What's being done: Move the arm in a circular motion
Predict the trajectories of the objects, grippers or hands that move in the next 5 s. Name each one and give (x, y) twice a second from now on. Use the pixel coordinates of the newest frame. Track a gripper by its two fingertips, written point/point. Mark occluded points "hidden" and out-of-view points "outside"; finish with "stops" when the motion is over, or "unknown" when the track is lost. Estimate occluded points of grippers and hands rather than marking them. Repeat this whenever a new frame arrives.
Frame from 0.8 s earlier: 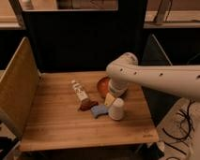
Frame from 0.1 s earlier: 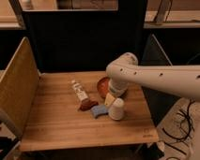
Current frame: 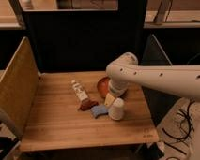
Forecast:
robot's right gripper: (107, 106)/(120, 89) (107, 106)/(120, 89) (107, 106)/(120, 89) (110, 94)/(120, 77) (93, 88)/(101, 73) (73, 93)/(82, 77) (102, 92)/(115, 77) (109, 82)/(123, 68) (88, 85)/(98, 69) (81, 98)/(89, 79) (103, 102)/(114, 83)

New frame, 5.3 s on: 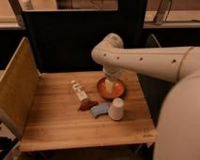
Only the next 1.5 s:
robot's right gripper: (110, 92)/(121, 74) (89, 86)/(97, 69) (74, 99)/(78, 80) (99, 108)/(104, 88)

